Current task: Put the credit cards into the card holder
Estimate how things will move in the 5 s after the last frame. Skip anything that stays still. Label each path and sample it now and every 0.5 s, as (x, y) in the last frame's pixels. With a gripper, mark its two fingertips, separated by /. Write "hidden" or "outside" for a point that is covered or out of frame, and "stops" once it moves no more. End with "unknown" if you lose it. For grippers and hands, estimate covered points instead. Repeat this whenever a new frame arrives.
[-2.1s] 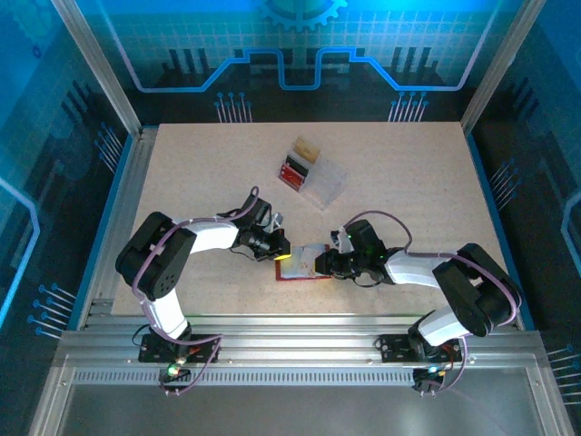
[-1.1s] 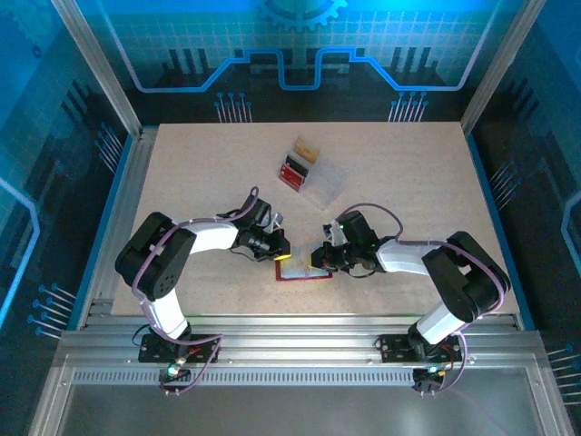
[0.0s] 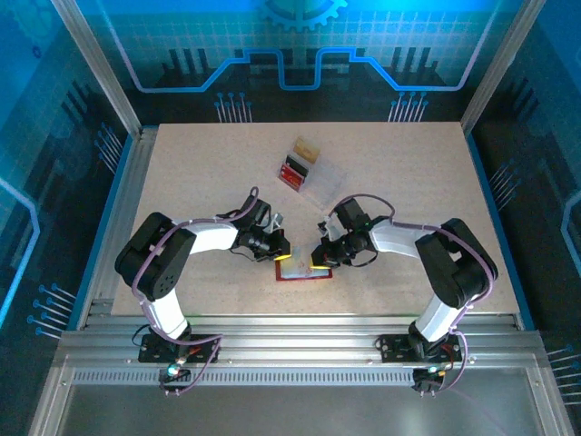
white patterned credit card: (310, 261) (310, 261) (309, 263) (308, 263) (306, 263) (299, 264) (298, 264) stops
robot's left gripper: (289, 255)/(289, 255) (289, 255)/(289, 255) (289, 256)/(290, 256) (290, 256)/(290, 256) (290, 256)/(290, 256) (288, 257)/(289, 257) (274, 257)/(274, 257) (277, 266)/(277, 266) stops
robot's right gripper: (312, 266)/(312, 266) (313, 267)/(313, 267) (314, 270)/(314, 270) (315, 271)/(315, 271) (313, 269)/(313, 269) (306, 271)/(306, 271) (304, 270)/(304, 270) (303, 268)/(303, 268) (294, 268)/(301, 270) (295, 266)/(305, 266) (291, 269)/(302, 268)

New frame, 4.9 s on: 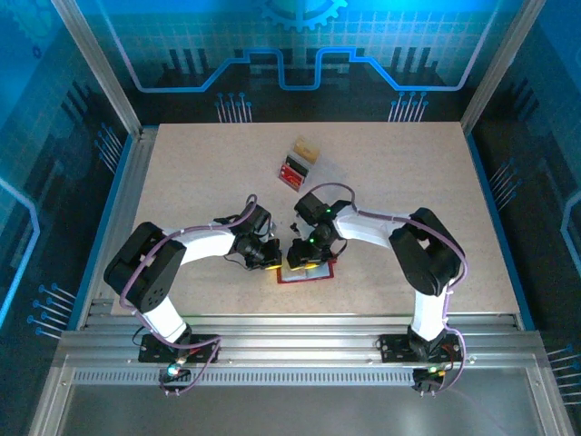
red card holder: (304, 263) (305, 262) (306, 262) (307, 262) (307, 262) (308, 261) (312, 259) stops
white patterned credit card: (294, 263) (295, 263) (296, 262) (296, 262) (297, 262) (298, 261) (303, 260) stops
robot's left gripper: (280, 265)/(280, 265) (280, 265)/(280, 265) (281, 265)/(281, 265) (281, 265)/(282, 264) (281, 264)/(282, 264) (281, 264)/(282, 264) (281, 265)/(282, 264) (294, 245)/(294, 244) (294, 259)/(294, 259) stops
robot's right gripper: (292, 268)/(302, 267) (287, 271)/(304, 267) (289, 266)/(311, 259) (292, 260)/(315, 250) (315, 248)/(337, 241) (328, 254)/(343, 248) (335, 249)/(349, 244) (338, 246)/(350, 244) (339, 248)/(352, 245) (343, 243)/(358, 239) (340, 248)/(356, 243)

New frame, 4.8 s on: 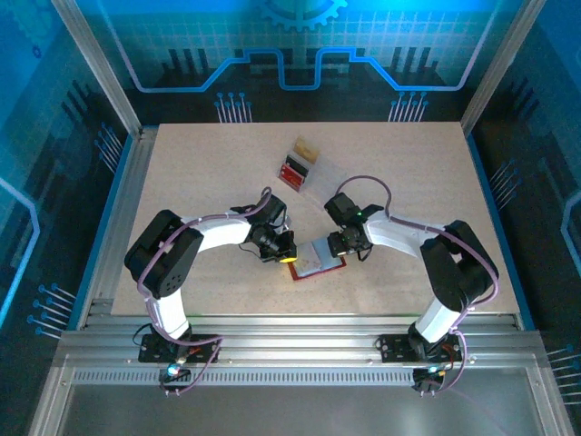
red card holder: (315, 257) (315, 257) (315, 257) (312, 257) (308, 259) (310, 258) (310, 257) (310, 257) (309, 256) (306, 256) (303, 255)
robot's left gripper: (294, 259)/(294, 259) (294, 259)/(294, 259) (294, 259)/(294, 259) (294, 259)/(294, 259) (294, 259)/(296, 259) (274, 264)/(279, 261) (264, 260)/(270, 256) (262, 258)/(268, 254) (269, 241)/(275, 237) (293, 239)/(295, 238) (302, 246)/(304, 245)
robot's right gripper: (338, 249)/(355, 244) (344, 243)/(361, 239) (346, 243)/(358, 241) (340, 241)/(340, 241) (297, 249)/(297, 249) (296, 256)/(296, 256) (276, 251)/(287, 251) (325, 224)/(336, 226) (314, 256)/(323, 257) (309, 258)/(319, 257) (313, 255)/(313, 255)

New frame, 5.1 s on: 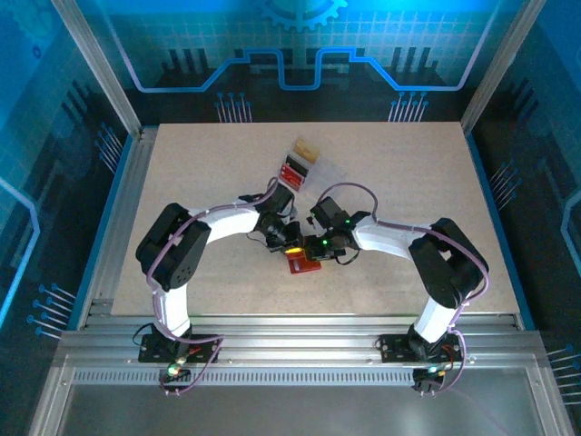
red card holder: (302, 255) (304, 255) (304, 255) (306, 255) (329, 250) (346, 249) (336, 259) (326, 259) (323, 257) stops
robot's left gripper: (299, 250)/(301, 249) (298, 251)/(300, 250) (297, 252)/(298, 252) (297, 253)/(298, 253) (290, 254)/(294, 252) (256, 261)/(265, 257) (241, 257)/(251, 252) (236, 259)/(246, 253) (286, 253)/(298, 251) (297, 256)/(309, 255) (298, 257)/(309, 256)
robot's right gripper: (310, 255)/(315, 255) (316, 253)/(330, 254) (316, 252)/(327, 254) (301, 250)/(311, 254) (303, 251)/(304, 252) (360, 243)/(362, 243) (314, 258)/(324, 251) (283, 262)/(303, 253) (350, 253)/(362, 254) (331, 247)/(350, 250) (328, 247)/(344, 247)

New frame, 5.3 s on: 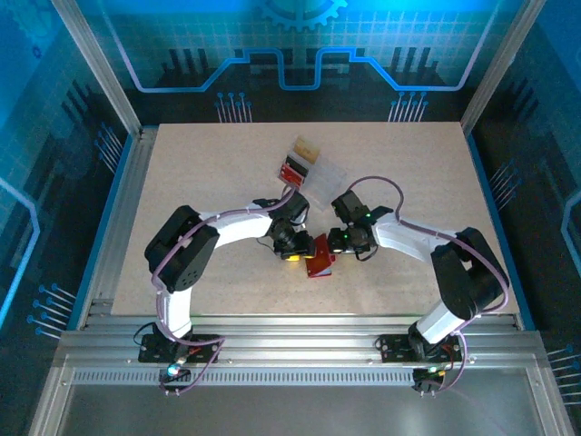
robot's right gripper: (334, 247)/(345, 247) (341, 252)/(348, 253) (342, 254)/(346, 254) (341, 252)/(341, 252) (334, 247)/(334, 247) (333, 251)/(333, 251) (335, 251)/(335, 251) (339, 250)/(339, 250) (328, 254)/(328, 254) (324, 256)/(324, 256) (321, 253)/(321, 253)

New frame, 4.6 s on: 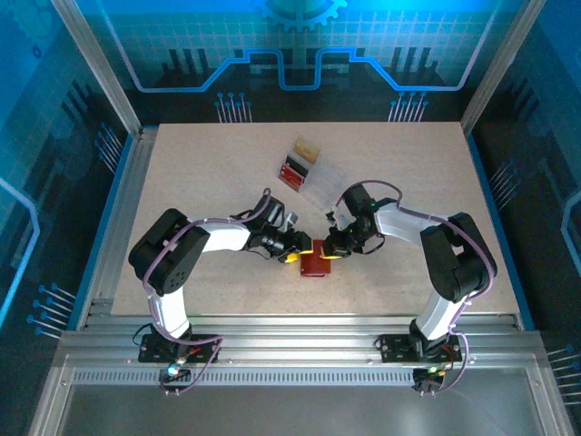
robot's left gripper: (302, 257)/(312, 252) (303, 256)/(312, 251) (304, 256)/(312, 251) (304, 257)/(312, 251) (304, 257)/(313, 251) (304, 257)/(313, 251) (304, 257)/(313, 251) (304, 257)/(313, 251) (303, 257)/(312, 254) (299, 261)/(307, 259) (292, 260)/(302, 259)
robot's right gripper: (323, 256)/(323, 256) (320, 252)/(320, 252) (322, 253)/(322, 253) (321, 251)/(321, 251) (323, 259)/(323, 259) (321, 259)/(321, 259) (320, 263)/(320, 263) (316, 266)/(316, 266) (313, 266)/(313, 266) (318, 250)/(318, 250) (320, 247)/(320, 247)

